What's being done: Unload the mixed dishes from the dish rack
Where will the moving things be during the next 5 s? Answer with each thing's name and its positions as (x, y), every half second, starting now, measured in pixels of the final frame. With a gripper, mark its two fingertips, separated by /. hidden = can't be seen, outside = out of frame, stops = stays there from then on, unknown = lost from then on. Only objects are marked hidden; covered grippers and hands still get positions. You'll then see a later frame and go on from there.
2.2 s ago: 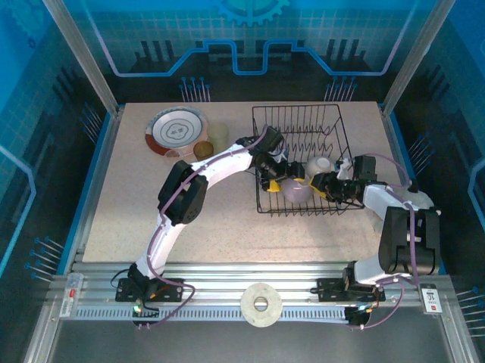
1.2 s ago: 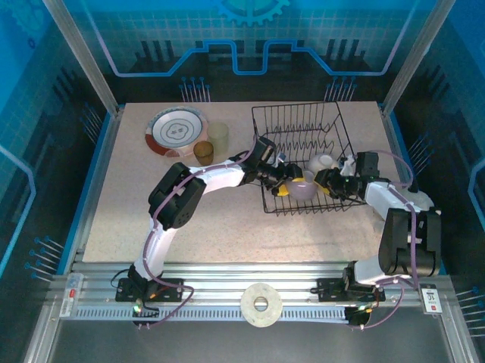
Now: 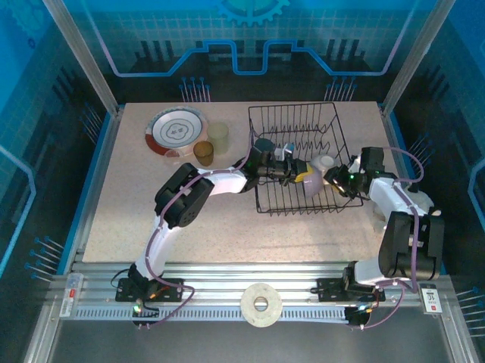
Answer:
purple bowl: (312, 180) (312, 180) (316, 177) (314, 164) (291, 140) (229, 153) (200, 165) (193, 172) stops
robot's left gripper: (311, 174)/(312, 172) (313, 171)/(314, 170) (317, 170)/(317, 169) (315, 150)/(315, 149) (294, 126)/(294, 125) (243, 144)/(244, 144) (208, 164)/(210, 164) (207, 172)/(208, 172) (206, 175)/(208, 175) (203, 174)/(211, 174) (197, 158)/(223, 156)
robot's right gripper: (324, 178)/(331, 185) (324, 178)/(331, 185) (329, 167)/(340, 177) (333, 158)/(354, 173) (334, 159)/(355, 173) (326, 163)/(348, 175) (316, 169)/(340, 178) (314, 172)/(338, 180) stops

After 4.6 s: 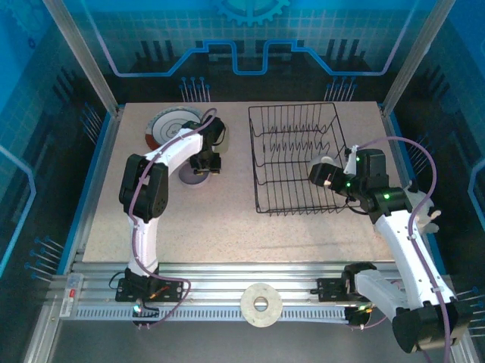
white bowl: (324, 169) (324, 169) (324, 169) (324, 169) (322, 171) (316, 177) (312, 181) (311, 182) (311, 182) (308, 189) (308, 191)
robot's left gripper: (203, 173)/(213, 173) (197, 154)/(224, 151) (234, 171)/(256, 168) (258, 183)/(278, 181) (260, 184)/(279, 181) (262, 184)/(282, 181) (266, 181)/(286, 177) (281, 173)/(301, 169) (282, 180)/(300, 176) (281, 180)/(299, 175) (278, 183)/(297, 178)
robot's right gripper: (314, 172)/(338, 181) (314, 173)/(339, 182) (311, 159)/(337, 165) (308, 152)/(334, 156) (307, 154)/(331, 158) (299, 165)/(324, 169) (300, 164)/(325, 168) (313, 169)/(337, 177) (306, 163)/(326, 169) (303, 173)/(322, 178) (310, 162)/(331, 169)

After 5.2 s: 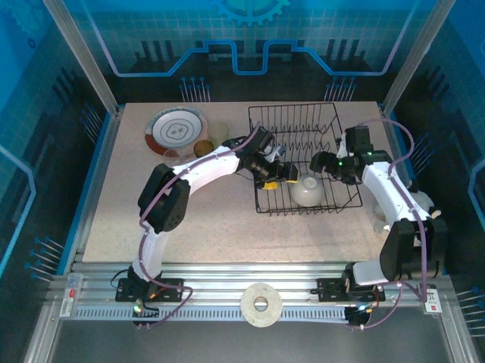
white bowl: (308, 191) (306, 191) (296, 194) (294, 193) (292, 192) (289, 191) (290, 188) (290, 188) (291, 186) (293, 185) (300, 183)
robot's left gripper: (277, 187)/(296, 182) (275, 189)/(292, 185) (265, 187)/(282, 181) (265, 188)/(283, 182) (267, 187)/(286, 180) (265, 190)/(285, 181) (269, 189)/(288, 179) (272, 194)/(291, 184) (278, 193)/(295, 181) (282, 192)/(292, 182) (293, 190)/(300, 183)
robot's right gripper: (314, 167)/(335, 175) (312, 182)/(330, 190) (305, 183)/(323, 190) (301, 186)/(318, 193) (298, 185)/(309, 190) (299, 184)/(307, 189) (301, 182)/(307, 187) (302, 182)/(307, 186) (302, 181)/(307, 185) (304, 179)/(309, 183) (310, 175)/(316, 180)

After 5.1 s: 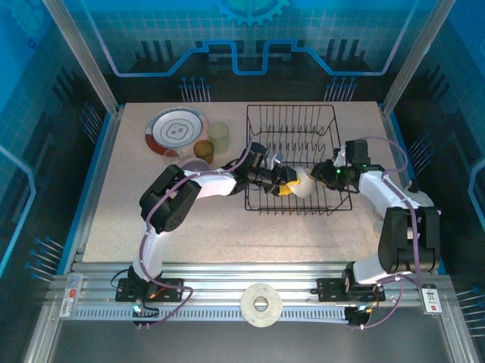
white bowl: (302, 182) (302, 182) (302, 181) (306, 175) (289, 145) (205, 149) (191, 157) (190, 161) (190, 166) (191, 170) (191, 170)
robot's left gripper: (294, 189)/(300, 182) (302, 179)/(304, 177) (306, 176)/(306, 174) (310, 167)/(311, 166) (295, 139)/(296, 137) (224, 147)/(226, 146) (205, 160)/(208, 160) (204, 165)/(206, 165) (203, 172)/(206, 172) (203, 173)/(208, 174) (199, 172)/(211, 172)
robot's right gripper: (311, 175)/(317, 179) (312, 177)/(318, 181) (312, 175)/(319, 180) (313, 158)/(332, 170) (319, 148)/(339, 158) (315, 158)/(333, 166) (307, 164)/(325, 171) stops

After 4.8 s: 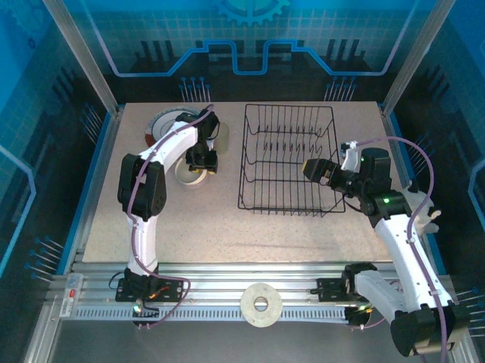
black wire dish rack: (290, 160) (290, 160) (290, 160) (290, 160) (290, 160) (290, 160) (290, 159) (290, 159) (290, 159) (286, 155) (282, 152)
robot's left gripper: (200, 172)/(210, 173) (200, 165)/(208, 165) (201, 165)/(205, 165) (204, 169)/(207, 169) (201, 160)/(219, 160) (174, 138)/(202, 139) (148, 175)/(176, 171) (146, 172)/(172, 167) (144, 171)/(170, 165) (149, 170)/(175, 166) (151, 171)/(177, 168)
robot's right gripper: (305, 165)/(323, 172) (304, 166)/(322, 172) (303, 166)/(322, 173) (304, 166)/(322, 173) (305, 167)/(324, 173) (324, 160)/(349, 166) (340, 169)/(365, 179) (343, 171)/(369, 179) (339, 171)/(364, 178) (338, 163)/(362, 168) (322, 161)/(348, 160)

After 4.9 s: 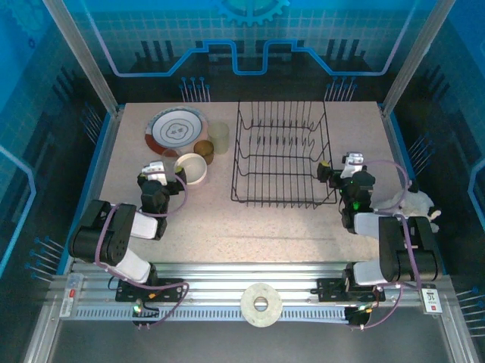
robot's right gripper: (324, 162)/(350, 162) (321, 159)/(347, 158) (321, 159)/(347, 157) (320, 158)/(346, 157) stops

